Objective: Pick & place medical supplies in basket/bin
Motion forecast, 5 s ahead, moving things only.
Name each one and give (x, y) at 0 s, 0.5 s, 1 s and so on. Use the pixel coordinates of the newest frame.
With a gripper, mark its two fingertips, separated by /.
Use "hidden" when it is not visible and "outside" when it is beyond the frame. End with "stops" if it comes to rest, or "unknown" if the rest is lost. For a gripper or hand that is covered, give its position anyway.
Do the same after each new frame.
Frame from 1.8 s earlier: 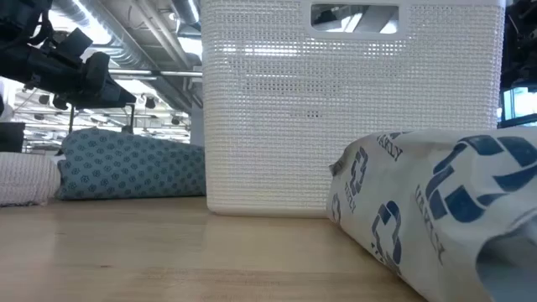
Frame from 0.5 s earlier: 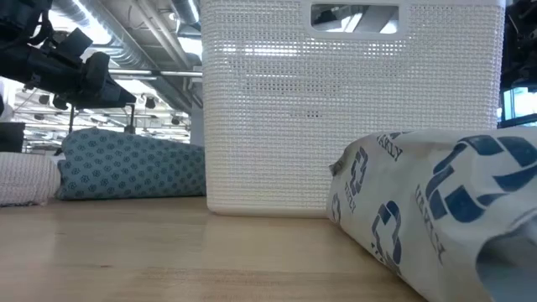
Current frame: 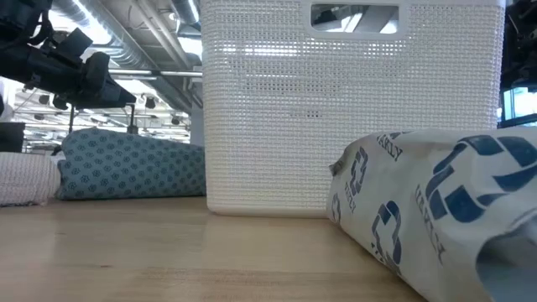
robot's right gripper: (436, 63)/(426, 75) (436, 63)/(426, 75) (436, 63)/(426, 75) (436, 63)/(426, 75) (436, 63)/(426, 75) (440, 30)/(429, 47) (441, 4)/(434, 24) (484, 66)/(490, 80) outside (535, 161)/(533, 177) (505, 182)/(517, 204)

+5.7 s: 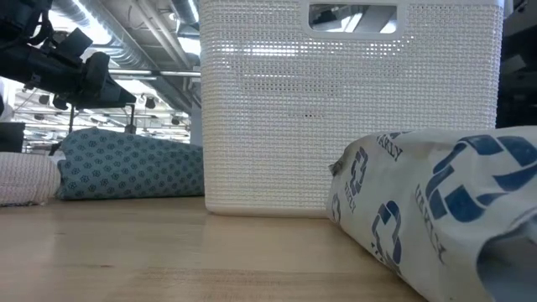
robot's left gripper: (127, 106)/(136, 102) (127, 106)/(136, 102) (127, 106)/(136, 102) (126, 105)/(135, 103) (126, 105)/(135, 103) (128, 105)/(136, 103) (129, 105)/(137, 103) (129, 106)/(137, 103) (129, 106)/(137, 103) (130, 107)/(138, 100) (140, 97)/(144, 86)
robot's right gripper: (498, 201)/(512, 225) outside outside outside outside (294, 58)/(295, 59) (298, 159)/(296, 154) (307, 175)/(303, 167) (314, 163)/(309, 151) (307, 68)/(314, 69) outside

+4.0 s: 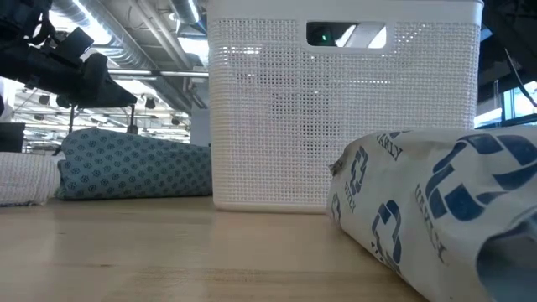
robot's left gripper: (129, 106)/(137, 103) (130, 107)/(138, 100) (140, 97)/(144, 86) (148, 53)/(143, 36) (186, 26)/(174, 12) (78, 91)/(72, 75) (23, 110)/(17, 103) (6, 120)/(4, 114) outside (1, 140)/(5, 147) (11, 144)/(18, 148)
robot's right gripper: (314, 163)/(309, 151) (307, 68)/(314, 69) outside outside/(438, 2) outside/(445, 20) (464, 10)/(444, 44) (464, 14)/(444, 47) stops

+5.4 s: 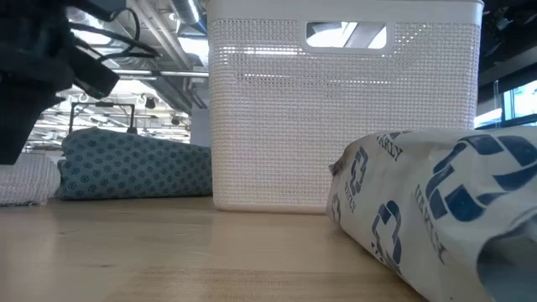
rolled white towel: (25, 179) (25, 179) (29, 179) (57, 94) (124, 31) (200, 13) hidden hidden hidden hidden hidden
robot's left gripper: outside/(1, 165) outside outside (52, 125)/(41, 127) (174, 25)/(172, 23) outside (322, 87)/(325, 88) (306, 152)/(309, 155) (306, 147)/(309, 152) (304, 141)/(308, 149) (303, 142)/(308, 150)
robot's right gripper: (465, 15)/(445, 48) (465, 15)/(445, 48) (465, 15)/(445, 48) (465, 15)/(444, 48) (466, 18)/(445, 48) (466, 18)/(444, 48) (465, 33)/(444, 60) (465, 33)/(444, 61) (465, 32)/(445, 61) (477, 26)/(451, 61) (478, 26)/(451, 61)

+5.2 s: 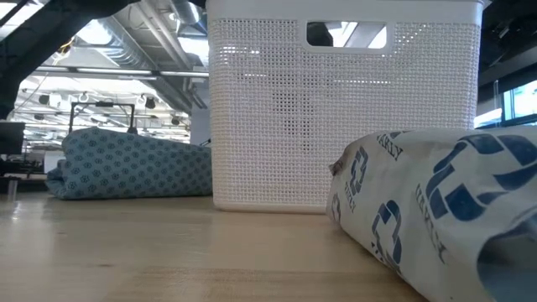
robot's left gripper: (300, 141)/(305, 151) (302, 80)/(311, 88) (294, 2)/outside (241, 26)/(250, 14) (236, 32)/(244, 20) (237, 30)/(244, 18) (238, 28)/(244, 20) stops
robot's right gripper: (477, 26)/(451, 61) (475, 23)/(453, 61) outside/(478, 6) outside/(508, 42) outside outside outside outside outside outside outside

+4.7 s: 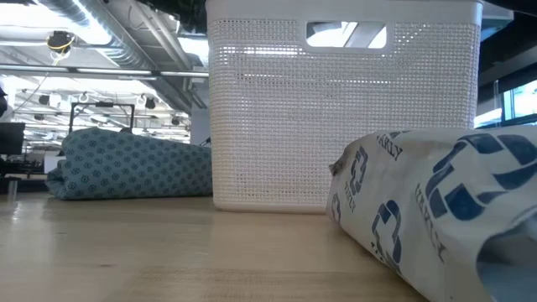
robot's left gripper: (238, 30)/(243, 22) (238, 30)/(243, 22) (238, 30)/(243, 22) (238, 30)/(243, 22) (227, 52)/(229, 47) (199, 34)/(200, 23) (195, 36)/(195, 26) stops
robot's right gripper: outside outside outside outside (313, 44)/(313, 44) (313, 132)/(314, 131) (313, 151)/(314, 150) (313, 154)/(314, 149) (314, 116)/(317, 112) (328, 34)/(335, 45) outside

